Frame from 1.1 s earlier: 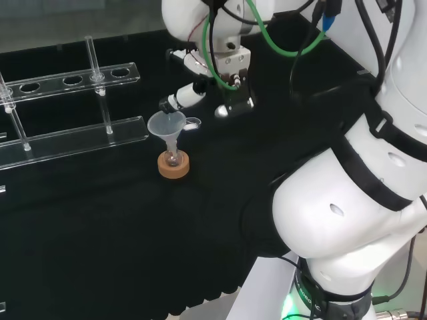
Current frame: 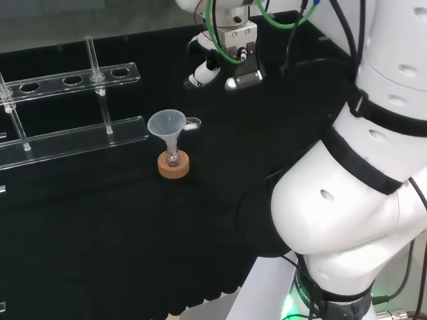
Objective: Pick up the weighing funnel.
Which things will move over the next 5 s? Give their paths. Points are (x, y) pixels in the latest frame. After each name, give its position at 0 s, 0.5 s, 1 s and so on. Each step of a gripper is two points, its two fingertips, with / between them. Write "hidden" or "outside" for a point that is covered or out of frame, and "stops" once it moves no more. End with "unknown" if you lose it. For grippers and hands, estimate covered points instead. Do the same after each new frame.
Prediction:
robot gripper: (188, 85)/(229, 85) (190, 99)/(226, 96) (191, 113)/(223, 107) (190, 126)/(220, 119) (189, 131)/(216, 125) (189, 133)/(216, 125) (189, 135)/(216, 128) stops

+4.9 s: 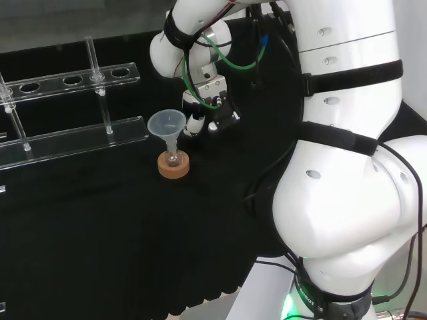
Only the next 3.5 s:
small clear glass weighing funnel: (187, 125) (187, 125) (187, 125) (187, 126) (187, 124) (191, 112) (197, 97) (203, 84)
robot gripper: (188, 135)/(212, 128) (188, 135)/(212, 127) (189, 135)/(213, 127) (188, 135)/(212, 128) (190, 133)/(213, 126) (196, 120)/(217, 112) (204, 107)/(225, 98) (209, 94)/(230, 86)

